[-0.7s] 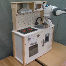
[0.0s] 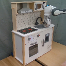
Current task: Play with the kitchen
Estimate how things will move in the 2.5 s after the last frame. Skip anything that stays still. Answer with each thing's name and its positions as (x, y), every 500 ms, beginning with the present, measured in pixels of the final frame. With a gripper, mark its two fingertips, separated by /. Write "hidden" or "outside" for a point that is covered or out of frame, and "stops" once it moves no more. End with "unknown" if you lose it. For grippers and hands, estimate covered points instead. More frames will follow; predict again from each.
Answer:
small silver pot: (45, 25) (43, 25) (42, 24) (41, 24) (40, 25) (39, 26)
gripper: (47, 25)/(47, 25) (45, 26)/(45, 26) (44, 25)/(44, 25) (43, 25)/(43, 25) (42, 26)/(42, 26) (42, 27)/(42, 27)

